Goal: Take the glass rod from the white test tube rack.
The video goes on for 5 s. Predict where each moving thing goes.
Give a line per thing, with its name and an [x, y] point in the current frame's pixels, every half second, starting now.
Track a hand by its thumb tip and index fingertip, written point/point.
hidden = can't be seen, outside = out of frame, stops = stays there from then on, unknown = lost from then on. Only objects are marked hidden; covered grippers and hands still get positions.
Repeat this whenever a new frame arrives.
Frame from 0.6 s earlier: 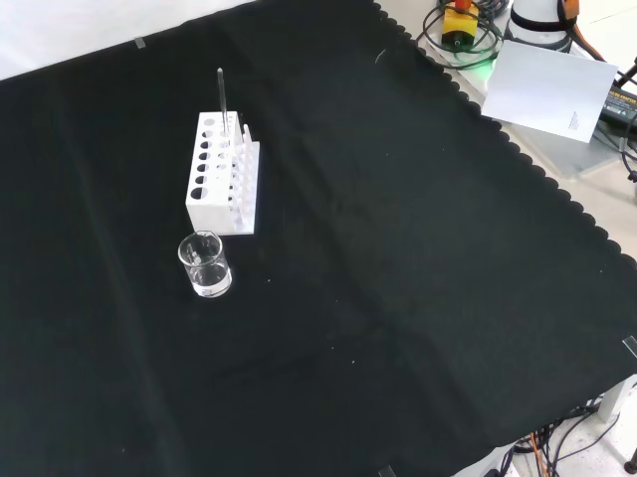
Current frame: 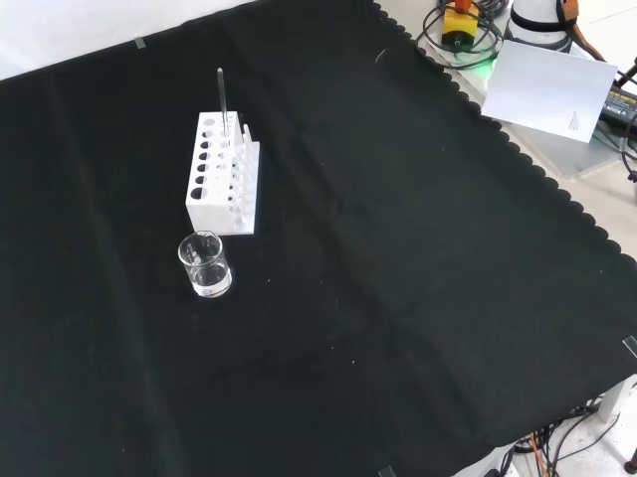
white robot hand: outside outside outside outside outside outside [249, 16]/[198, 7] [252, 33]/[203, 26] [252, 46]/[204, 42] [250, 53]/[203, 50] [246, 64]/[203, 62]

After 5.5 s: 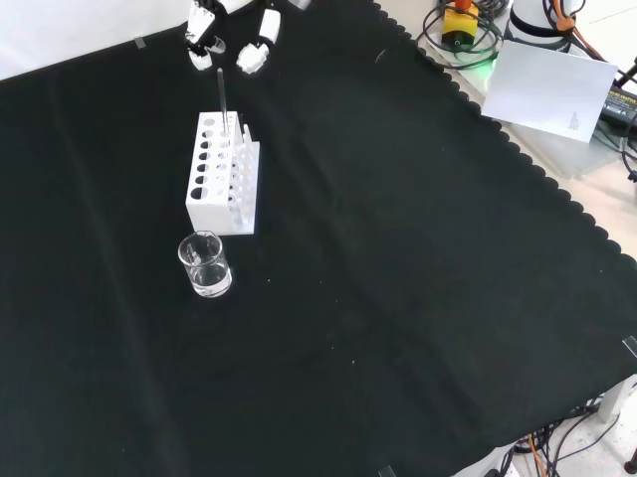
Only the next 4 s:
glass rod: [225, 122] [225, 122] [225, 122] [225, 122] [225, 122] [224, 122] [219, 105] [213, 87] [210, 77]
white robot hand: [246, 68]/[204, 66] [243, 76]/[203, 75] [241, 82]/[205, 80] [238, 86]/[206, 84] [236, 88]/[204, 87] [228, 90]/[212, 87] [227, 70]/[210, 65] [226, 49]/[209, 42] [226, 37]/[208, 29]

